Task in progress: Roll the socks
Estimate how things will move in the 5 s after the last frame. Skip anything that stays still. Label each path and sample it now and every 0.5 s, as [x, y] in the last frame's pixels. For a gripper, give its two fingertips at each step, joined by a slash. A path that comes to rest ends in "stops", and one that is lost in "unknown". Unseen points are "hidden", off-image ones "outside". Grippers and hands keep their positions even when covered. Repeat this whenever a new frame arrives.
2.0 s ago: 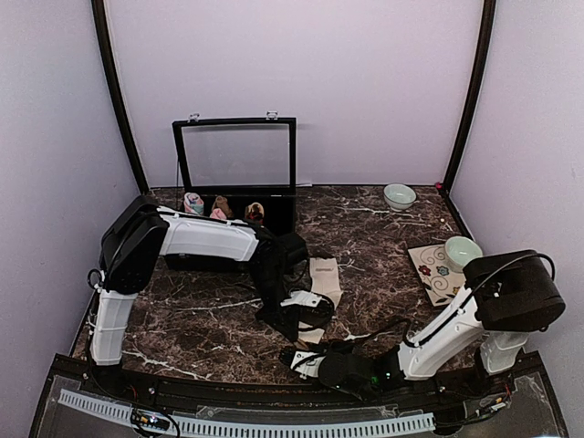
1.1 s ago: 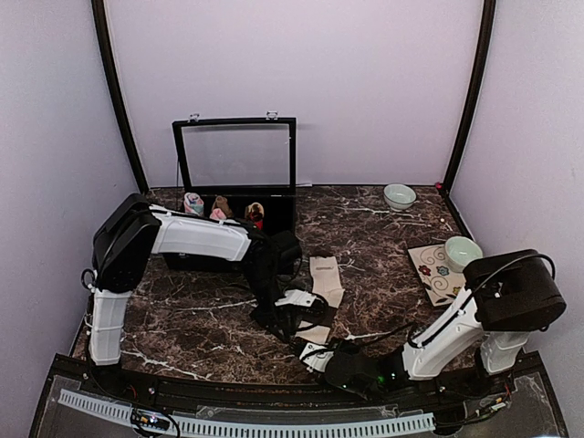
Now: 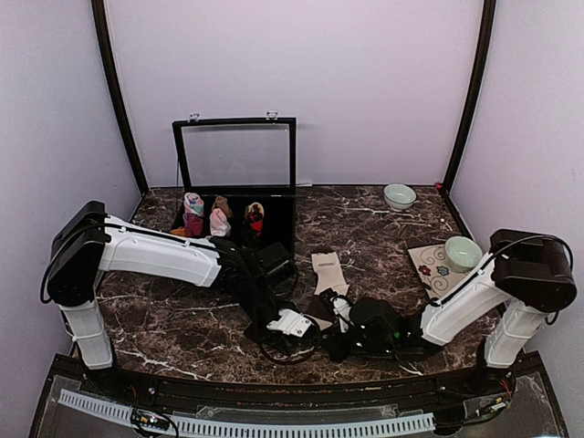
robot's left gripper: [296, 343]/[289, 353] [301, 339]/[294, 348] [295, 341]/[289, 349] [300, 337]/[294, 347] [302, 336]/[296, 346] [300, 338]/[293, 347] [305, 341]/[297, 350] [308, 337]/[302, 346] [307, 340]/[306, 343] [313, 337]/[313, 338] [310, 340]/[310, 341]
robot's right gripper: [315, 338]/[316, 338] [306, 337]/[306, 337] [312, 341]/[313, 341] [311, 341]/[312, 341] [313, 342]/[313, 342] [313, 342]/[313, 342] [316, 343]/[316, 343] [321, 345]/[322, 345] [323, 345]/[324, 345] [337, 343]/[347, 342] [353, 350]/[362, 339]

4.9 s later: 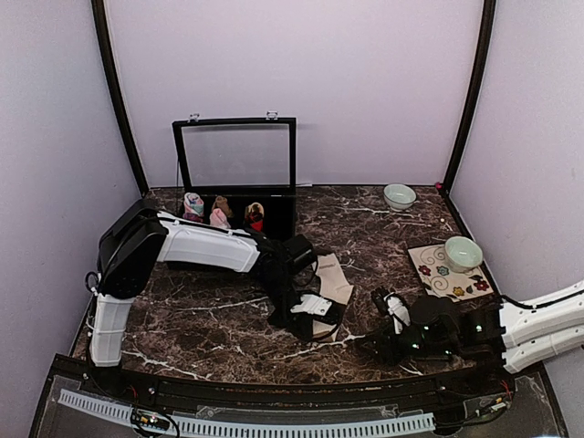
robot's left gripper: [310, 338]/[310, 339] [311, 344]/[311, 344] [312, 346]/[312, 347] [311, 347]/[311, 347] [310, 346]/[309, 347] [306, 326]/[299, 336] [296, 288]/[287, 319] [281, 269]/[279, 307] [317, 327]/[300, 354] [317, 336]/[307, 352] [320, 339]/[311, 352]
robot's right gripper: [356, 343]/[366, 336] [326, 373]/[332, 358] [319, 356]/[323, 340] [319, 358]/[322, 344] [317, 351]/[318, 346] [316, 347]/[317, 346] [328, 347]/[328, 346] stops

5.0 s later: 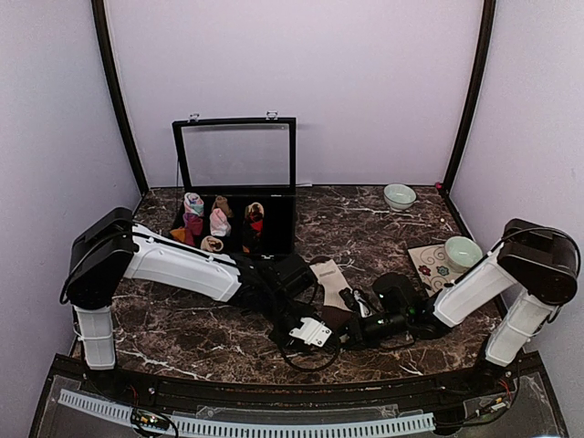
robot's left gripper: [321, 338]/[311, 352] [323, 334]/[316, 346] [318, 343]/[310, 354] [323, 337]/[315, 350] [323, 338]/[317, 346] [325, 339]/[324, 340] [320, 344]/[320, 345] [322, 352]/[321, 352] [321, 355]/[320, 355] [318, 354]/[318, 354] [314, 353]/[314, 353]
robot's right gripper: [330, 345]/[330, 345] [330, 345]/[330, 346] [330, 345]/[331, 345] [331, 345]/[332, 345] [331, 345]/[332, 346] [333, 342]/[338, 344] [352, 354]/[361, 351] [328, 369]/[337, 353] [325, 365]/[330, 351] [321, 364]/[326, 353] [322, 359]/[323, 358]

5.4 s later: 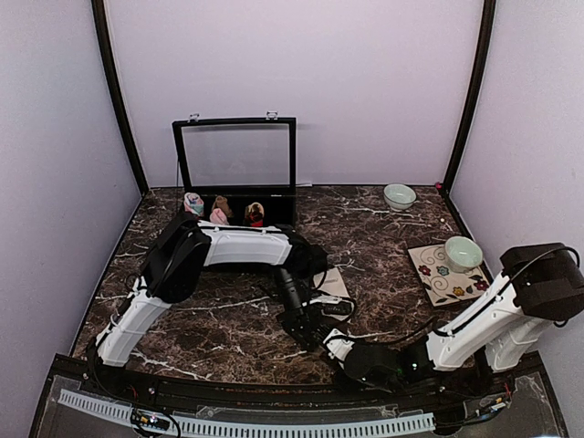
robot's left gripper: [314, 346]/[310, 350] [299, 323]/[293, 332] [301, 348]/[293, 357] [316, 343]/[307, 354] [326, 338]/[317, 350] [321, 343]/[316, 349] [319, 343]/[311, 353] [328, 344]/[316, 358] [333, 341]/[323, 355] [330, 346]/[324, 355] [329, 349]/[329, 350]
robot's right gripper: [322, 357]/[323, 357] [324, 352]/[324, 352] [330, 353]/[331, 353] [334, 353]/[335, 353] [337, 354]/[337, 354] [339, 352]/[339, 353] stops

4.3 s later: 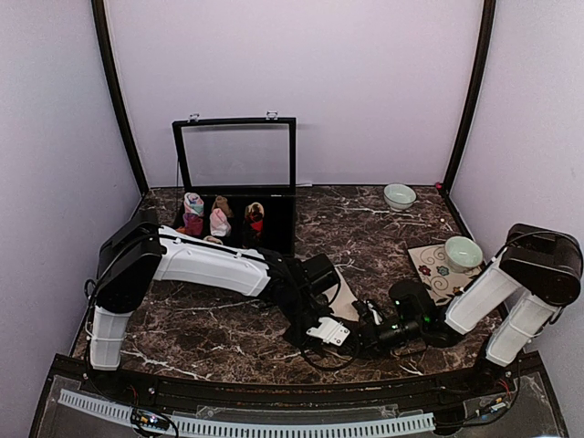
robot's left gripper: [330, 346]/[323, 355] [329, 347]/[329, 349] [327, 353]/[327, 353] [328, 353]/[328, 354] [328, 353]/[328, 354] [329, 353]/[328, 353] [326, 353]/[326, 354] [317, 354]/[317, 355] [310, 340]/[305, 350] [293, 328]/[286, 343] [317, 340]/[304, 357]
robot's right gripper: [341, 352]/[341, 353] [342, 352]/[343, 353] [343, 351]/[345, 353] [353, 349]/[359, 349] [344, 357]/[353, 347] [336, 362]/[341, 350] [334, 355]/[337, 348] [327, 356]/[329, 352] [323, 353]/[323, 352] [328, 352]/[328, 352] [335, 350]/[336, 350]

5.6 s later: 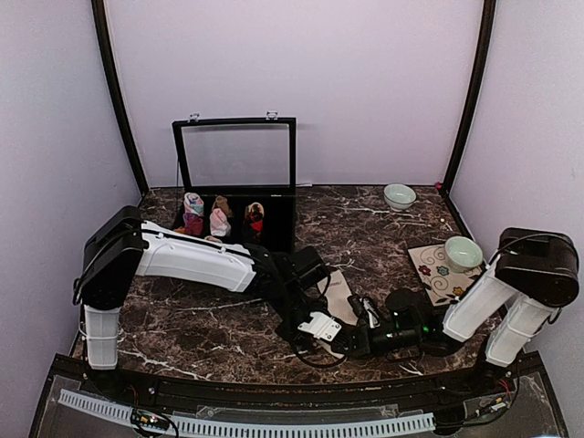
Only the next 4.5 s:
robot's left gripper: [327, 336]/[315, 353] [328, 337]/[318, 350] [327, 336]/[316, 351] [328, 339]/[317, 354] [329, 341]/[318, 354] [326, 343]/[316, 355] [331, 340]/[320, 352] [328, 342]/[325, 346] stops
robot's right gripper: [335, 350]/[336, 350] [335, 349]/[335, 350] [334, 350]/[335, 350] [335, 350]/[335, 350] [336, 349]/[336, 349] [336, 348]/[336, 348] [336, 348]/[336, 348] [336, 347]/[336, 348] [355, 341]/[360, 341] [354, 358]/[362, 349]

